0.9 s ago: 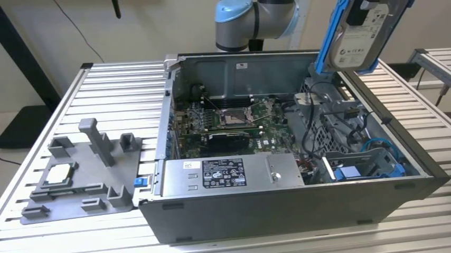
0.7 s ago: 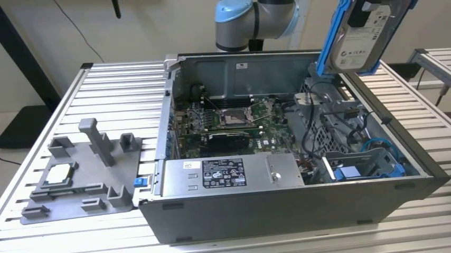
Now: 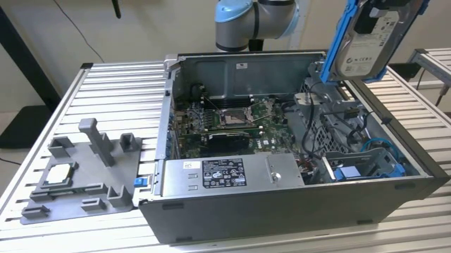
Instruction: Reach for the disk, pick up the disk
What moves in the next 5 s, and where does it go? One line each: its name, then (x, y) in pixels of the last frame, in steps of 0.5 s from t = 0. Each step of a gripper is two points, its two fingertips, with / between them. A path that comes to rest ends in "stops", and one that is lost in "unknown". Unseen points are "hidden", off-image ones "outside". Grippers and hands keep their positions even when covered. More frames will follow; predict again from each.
hard disk in blue caddy: (373, 29) (378, 33) (381, 36) (383, 38) (384, 39) (389, 46) (393, 56) (397, 66) (401, 77) (400, 82) (399, 85)
gripper: (356, 34)/(356, 34) (361, 38)/(361, 38) (365, 43)/(365, 43) (366, 43)/(366, 43) (367, 44)/(367, 44) (372, 52)/(372, 52) (377, 61)/(377, 61) (382, 72)/(382, 72) (384, 81)/(384, 81) (382, 87)/(382, 87) (380, 92)/(380, 92)

